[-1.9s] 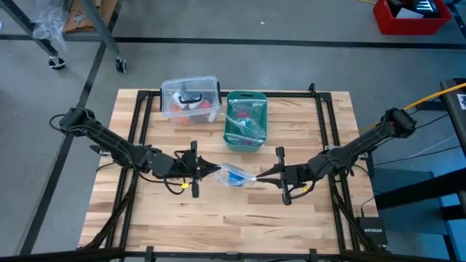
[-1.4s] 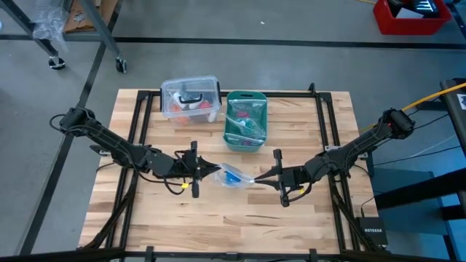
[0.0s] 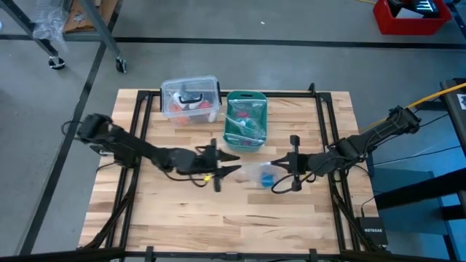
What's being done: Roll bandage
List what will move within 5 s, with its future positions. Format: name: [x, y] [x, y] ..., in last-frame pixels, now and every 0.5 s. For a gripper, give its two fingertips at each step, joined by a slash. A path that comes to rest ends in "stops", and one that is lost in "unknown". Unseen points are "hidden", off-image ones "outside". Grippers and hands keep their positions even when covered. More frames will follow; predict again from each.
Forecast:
clear zip bag: [261, 175] [265, 175] [262, 175] [261, 177] [261, 177] [271, 175] [281, 172] [281, 170] [273, 171] [268, 178] [267, 182]
blue bandage roll: [267, 180] [269, 178] [264, 179] [262, 180] [262, 180] [276, 176] [291, 171] [289, 169] [280, 169] [272, 176] [272, 180]
robot's left gripper: [240, 158]/[241, 166] [267, 156]/[268, 164] [269, 161]/[269, 169] [268, 165]/[268, 173] [268, 170]/[268, 170] [267, 170]/[267, 171] [266, 171]/[266, 172] [266, 171]/[266, 173] [264, 174]/[264, 175] [265, 173]/[265, 174] [264, 177]/[264, 178]
robot's right gripper: [271, 163]/[271, 163] [275, 168]/[275, 168] [270, 166]/[270, 166] [267, 169]/[267, 169] [267, 170]/[267, 170] [271, 167]/[271, 167] [280, 161]/[280, 161] [287, 150]/[287, 150] [288, 150]/[288, 150] [278, 172]/[277, 165] [273, 176]/[270, 167]

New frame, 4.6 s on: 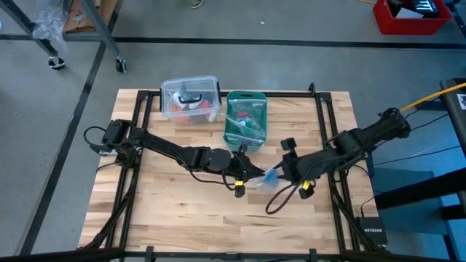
clear zip bag: [267, 180] [267, 182] [267, 184] [268, 186] [270, 186] [271, 186] [267, 186] [266, 184] [264, 170] [259, 124] [251, 91]
blue bandage roll: [271, 178] [272, 181] [273, 184] [274, 186] [277, 187] [277, 187] [268, 186] [266, 186] [265, 171] [262, 132] [256, 107]
robot's left gripper: [265, 173]/[265, 174] [264, 179]/[264, 180] [264, 181]/[264, 182] [264, 181]/[263, 182] [261, 182]/[261, 183] [263, 180]/[262, 184] [264, 177]/[264, 184] [265, 178]/[265, 178] [262, 169]/[262, 169] [250, 114]/[250, 114] [236, 72]/[236, 72]
robot's right gripper: [277, 176]/[275, 168] [272, 174]/[269, 165] [274, 182]/[271, 177] [274, 180]/[273, 180] [280, 182]/[280, 182] [279, 183]/[279, 183] [268, 179]/[268, 179] [268, 178]/[267, 176] [272, 163]/[272, 160] [292, 129]/[292, 127] [290, 130]/[290, 128]

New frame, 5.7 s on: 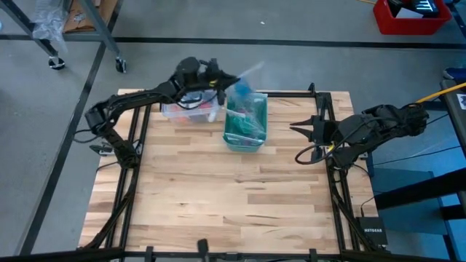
clear zip bag: [245, 87] [247, 107] [246, 108] stops
blue bandage roll: [242, 88] [242, 109] stops
robot's left gripper: [240, 77]/[240, 77] [246, 111]/[246, 111] [242, 107]/[242, 107] [250, 109]/[250, 109] [251, 100]/[251, 102] [247, 85]/[248, 94] [202, 100]/[202, 110] [188, 128]/[187, 137] [188, 131]/[189, 138] [189, 133]/[190, 140] [189, 135]/[190, 143]
robot's right gripper: [290, 128]/[290, 125] [292, 129]/[292, 127] [292, 129]/[292, 127] [291, 129]/[292, 126] [291, 129]/[292, 126] [293, 126]/[293, 123] [313, 116]/[313, 114] [297, 139]/[297, 137] [290, 150]/[290, 148] [288, 153]/[288, 151] [288, 153]/[288, 151]

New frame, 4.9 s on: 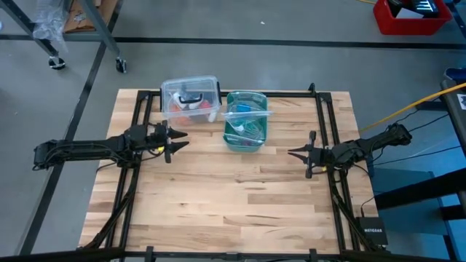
robot's left gripper: [189, 135]/[190, 143] [188, 138]/[189, 145] [184, 145]/[186, 152] [183, 142]/[183, 150] stops
robot's right gripper: [288, 153]/[288, 151] [288, 153]/[288, 151] [288, 153]/[288, 151] [288, 151]/[288, 149] [291, 135]/[292, 133] stops

